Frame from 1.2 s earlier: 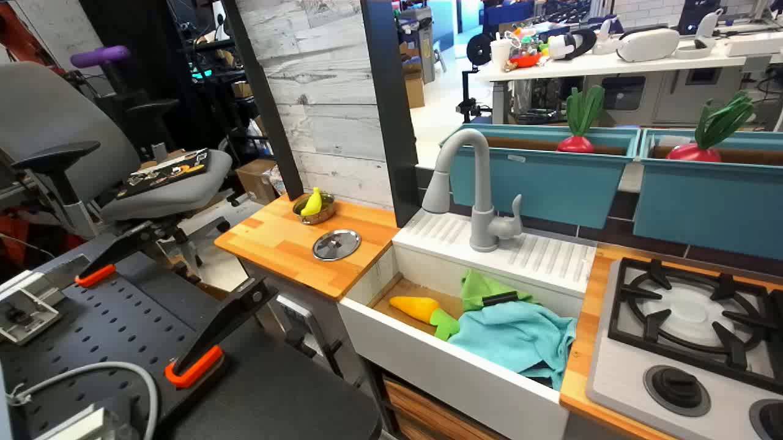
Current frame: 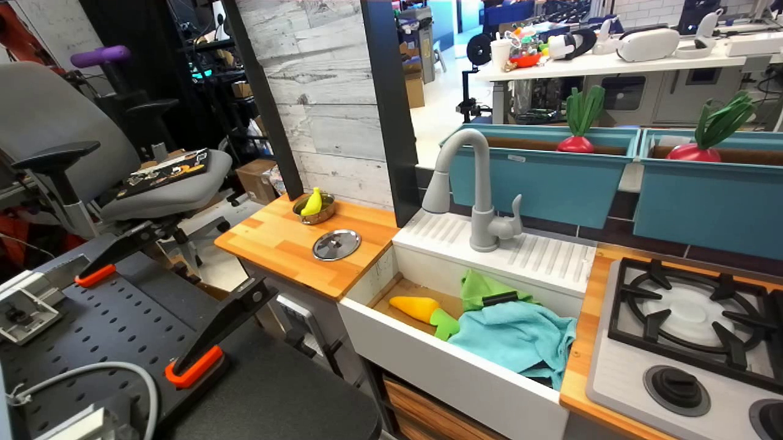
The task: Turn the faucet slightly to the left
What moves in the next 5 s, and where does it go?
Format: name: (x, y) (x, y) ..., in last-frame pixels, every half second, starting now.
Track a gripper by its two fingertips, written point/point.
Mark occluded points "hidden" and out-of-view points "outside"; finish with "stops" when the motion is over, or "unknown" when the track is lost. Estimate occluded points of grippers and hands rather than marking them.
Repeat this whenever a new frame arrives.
gripper: outside outside (414, 70)/(362, 54) (460, 129)/(411, 107) (466, 163)/(420, 141) (464, 179)/(435, 166) (451, 176)/(439, 171) (446, 172)/(436, 167) (440, 167)/(431, 161) (439, 161)/(428, 150) (447, 164)/(422, 138)

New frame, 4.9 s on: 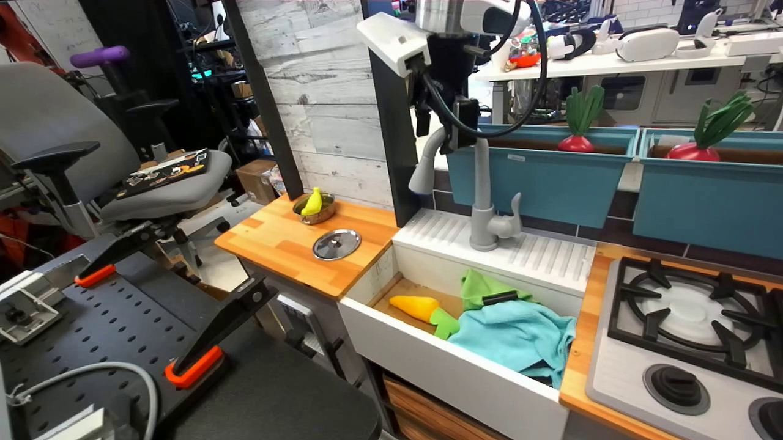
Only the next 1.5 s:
gripper: (446, 164)/(423, 140) (449, 163)/(424, 136) (461, 165)/(433, 138) (501, 161)/(458, 138)

